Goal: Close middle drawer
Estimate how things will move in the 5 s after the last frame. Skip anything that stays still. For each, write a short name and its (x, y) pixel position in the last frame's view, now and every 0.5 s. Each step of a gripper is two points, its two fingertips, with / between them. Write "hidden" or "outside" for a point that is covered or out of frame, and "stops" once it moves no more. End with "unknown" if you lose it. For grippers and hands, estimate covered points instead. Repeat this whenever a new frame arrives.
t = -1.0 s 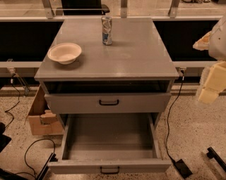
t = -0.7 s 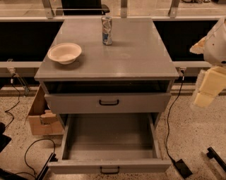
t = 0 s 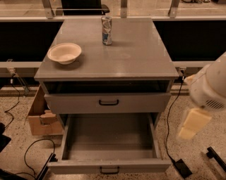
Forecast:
gray drawer with black handle: (109, 143) (109, 143) (109, 143) (109, 143) (109, 143) (109, 143) (109, 143) (109, 142) (109, 138) (109, 134) (109, 131)
robot gripper: (184, 139)/(180, 140) (175, 153)/(171, 153) (165, 168)/(163, 165) (160, 175)/(159, 172) (161, 169)/(162, 165) (149, 177)/(150, 174) (137, 179)/(138, 179) (127, 179)/(128, 179) (122, 179)/(123, 176) (123, 171)/(124, 167) (123, 161)/(125, 158)

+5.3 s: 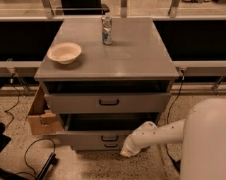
gray drawer with black handle: (109, 128) (109, 126) (109, 125) (109, 124) stops
robot gripper: (124, 155)/(125, 152) (126, 144)/(127, 141) (127, 140)/(128, 137) (127, 140)/(128, 136) (126, 140)/(128, 136) (123, 149)/(124, 145) (121, 154)/(122, 150) (123, 148)/(124, 144) (125, 142)/(127, 139) (124, 143)/(126, 140) (128, 153)/(129, 149)

